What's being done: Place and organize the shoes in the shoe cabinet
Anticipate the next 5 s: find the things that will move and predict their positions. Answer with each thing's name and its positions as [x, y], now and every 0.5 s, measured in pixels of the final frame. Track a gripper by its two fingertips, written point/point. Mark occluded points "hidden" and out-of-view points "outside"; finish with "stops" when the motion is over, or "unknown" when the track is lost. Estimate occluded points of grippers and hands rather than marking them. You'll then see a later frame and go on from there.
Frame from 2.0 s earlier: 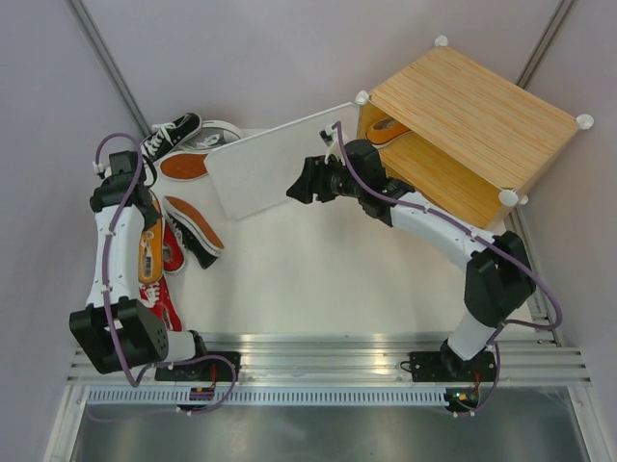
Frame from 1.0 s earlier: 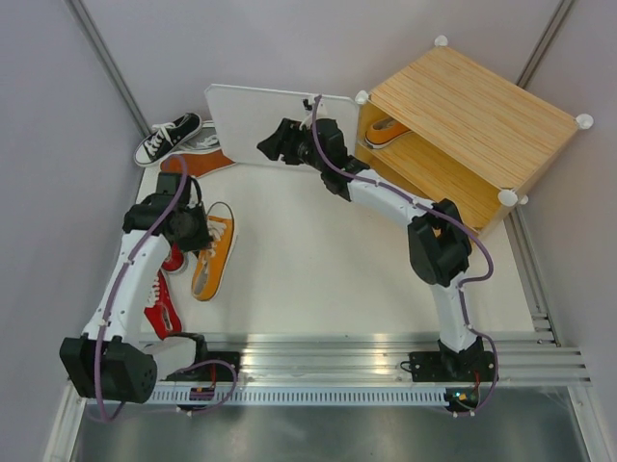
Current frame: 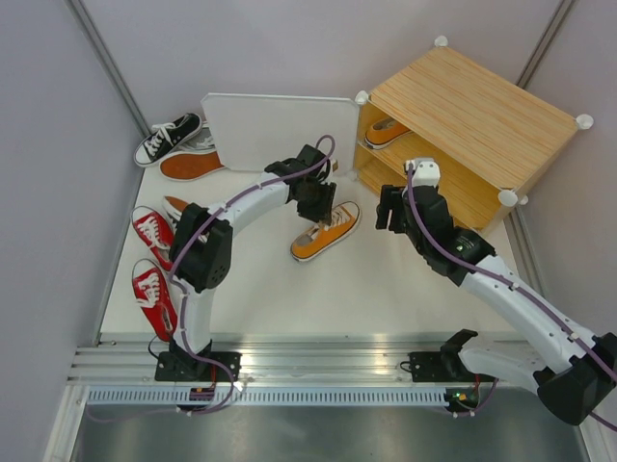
orange sneaker: [326, 231] [324, 233] [324, 233] [325, 234] [326, 234] [342, 219] [368, 191] [395, 162] [404, 154] [412, 147] [416, 141]
white cabinet door: [281, 135] [281, 136] [281, 138] [280, 139] [280, 140] [280, 141] [280, 143] [280, 144] [280, 147] [281, 150] [282, 153]
robot's left gripper: [320, 221]/[330, 223] [287, 193]/[316, 197] [225, 209]/[255, 204] stops
robot's right gripper: [378, 207]/[405, 206] [352, 231]/[374, 224] [302, 246]/[320, 237] [283, 255]/[297, 247] [290, 253]/[296, 249] [305, 252]/[305, 252] [316, 200]/[316, 200] [358, 179]/[358, 179] [379, 172]/[379, 172] [381, 162]/[381, 162] [384, 150]/[395, 141]

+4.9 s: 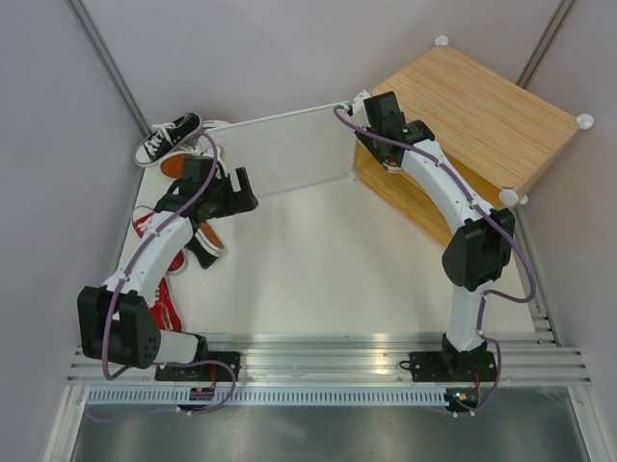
orange sneaker: [415, 142] [420, 140] [424, 140] [424, 140] [424, 140] [429, 137] stops
robot's right gripper: [384, 151]/[394, 142] [382, 148]/[402, 143] [380, 150]/[401, 155] [388, 146]/[405, 153] [394, 147]/[399, 150] [404, 143]/[404, 143] [404, 143]/[404, 143] [409, 138]/[409, 138] [411, 141]/[411, 141] [411, 141]/[411, 141] [409, 141]/[418, 142]

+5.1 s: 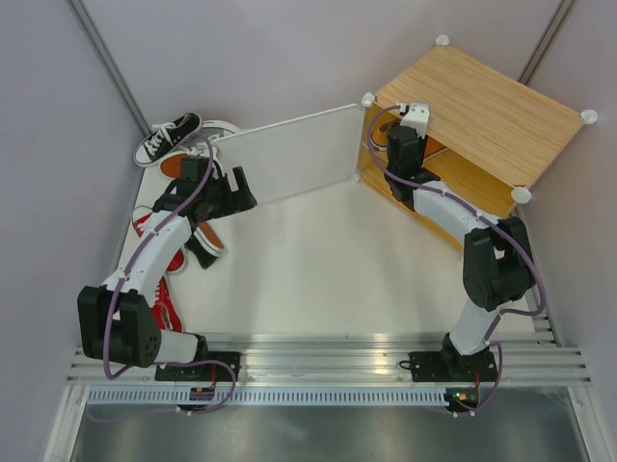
orange sneaker: [431, 137] [431, 137] [431, 137] [431, 137] [431, 137] [431, 137] [431, 137] [432, 139] [433, 144] [431, 164] [428, 167]
orange sneaker: [403, 129] [403, 129] [403, 129] [403, 129] [403, 129] [403, 129] [403, 129] [403, 129] [403, 132] [399, 149] [397, 156]
white cabinet door: [288, 157] [288, 157] [288, 157] [288, 157] [288, 157] [288, 157] [287, 157] [287, 157] [287, 159] [274, 143] [282, 140]
wooden shoe cabinet: [469, 144] [468, 145] [468, 145] [469, 145] [469, 145] [468, 145] [468, 145] [468, 145] [469, 148] [467, 177] [466, 180]
robot's right gripper: [406, 142]/[419, 144] [397, 148]/[413, 150] [396, 153]/[412, 155] [402, 149]/[420, 155] [411, 147]/[414, 149] [407, 146]/[407, 146] [405, 147]/[406, 147] [390, 148]/[417, 151] [389, 156]/[419, 161] [391, 172]/[425, 174] [381, 185]/[412, 185]

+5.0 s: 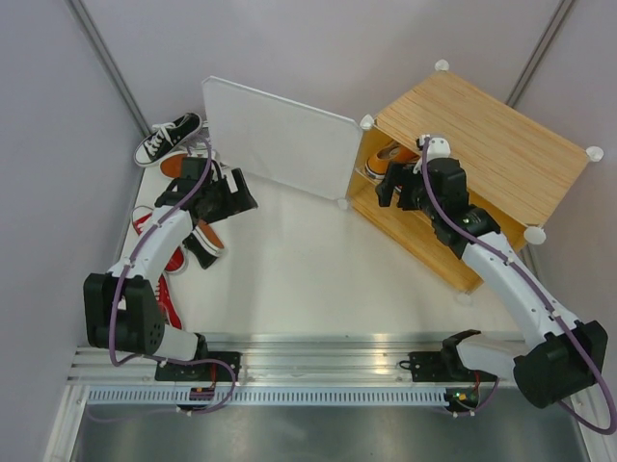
orange sneaker: [428, 167] [425, 171] [423, 172] [421, 172] [420, 173] [420, 173] [420, 173] [429, 162] [431, 160] [415, 163] [410, 167]
orange sneaker: [397, 156] [395, 156] [394, 155] [393, 155] [391, 156] [391, 156] [391, 156] [400, 150] [402, 148] [386, 147] [381, 151]
white cabinet door: [282, 140] [294, 131] [292, 133] [290, 134] [288, 133] [288, 134] [287, 135] [294, 136] [295, 134] [282, 125] [278, 130]
wooden shoe cabinet: [466, 180] [463, 176] [461, 174] [460, 175] [459, 177] [459, 177] [459, 177] [467, 165] [467, 162] [453, 171] [448, 175]
robot's left gripper: [228, 215]/[255, 205] [237, 219]/[264, 210] [238, 220]/[265, 211] [239, 221]/[266, 211] [242, 220]/[269, 211] [245, 220]/[272, 212] [248, 221]/[275, 213] [247, 221]/[274, 213] [246, 220]/[273, 212] [237, 213]/[266, 205] [232, 212]/[261, 203]
robot's right gripper: [379, 187]/[410, 187] [369, 197]/[398, 199] [357, 190]/[383, 196] [352, 191]/[375, 198] [342, 205]/[361, 208] [363, 226]/[387, 217] [385, 246]/[406, 238] [402, 220]/[417, 217] [389, 202]/[409, 199] [359, 208]/[381, 203] [352, 217]/[374, 213]

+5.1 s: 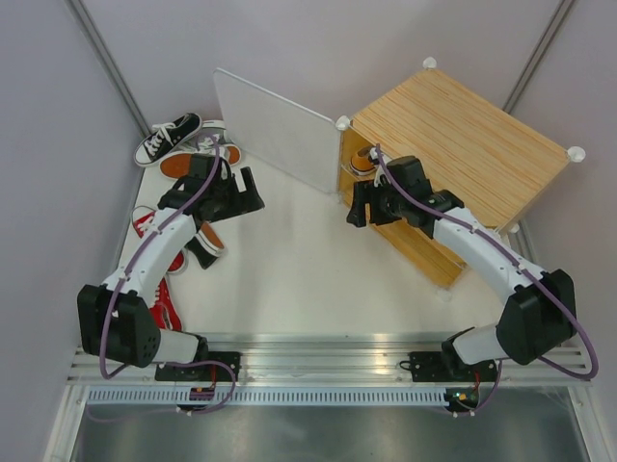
orange sneaker: [410, 167] [423, 160] [431, 155] stops
orange sneaker: [381, 152] [393, 144] [401, 139] stops
white cabinet door: [278, 131] [287, 128] [293, 126] stops
wooden shoe cabinet: [447, 175] [459, 165] [467, 159] stops
robot's left gripper: [233, 212]/[262, 204] [245, 220]/[274, 212] [246, 220]/[274, 212] [239, 219]/[269, 212] [209, 221]/[239, 208] [166, 263]/[190, 239] [157, 292]/[173, 263] [146, 295]/[158, 264] [143, 314]/[155, 286] [154, 296]/[155, 293] [141, 282]/[141, 282]
robot's right gripper: [349, 218]/[371, 214] [372, 193]/[391, 195] [354, 215]/[371, 213] [345, 218]/[362, 210] [344, 194]/[369, 179] [335, 209]/[359, 193] [336, 216]/[360, 199] stops

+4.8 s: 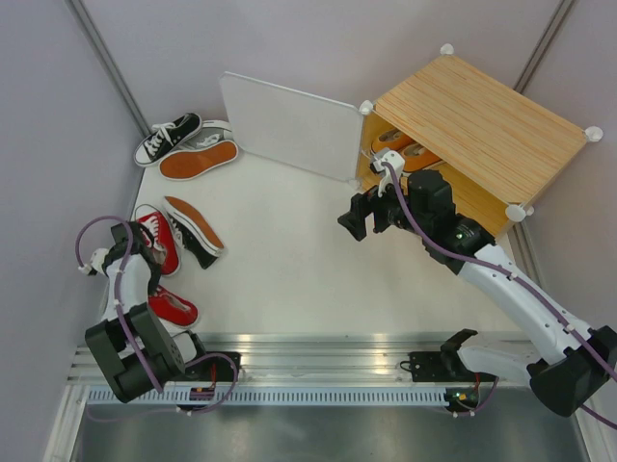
red sneaker: [160, 299] [162, 260] [257, 239] [329, 245] [333, 250] [334, 250] [334, 250] [334, 250] [334, 250] [342, 243] [366, 223]
robot's left gripper: [151, 291]/[151, 291] [151, 250]/[151, 250] [265, 222]/[265, 222] [337, 238]/[338, 238] [329, 224]/[357, 237] [251, 191]/[281, 188] [210, 219]/[241, 211] stops
robot's right gripper: [339, 218]/[364, 200] [337, 219]/[362, 201] [345, 212]/[372, 195] [369, 206]/[401, 189] [369, 207]/[401, 190] [344, 217]/[373, 199] [297, 278]/[316, 262] [291, 273]/[308, 262] [301, 278]/[314, 269] [310, 271]/[310, 271] [326, 235]/[326, 235]

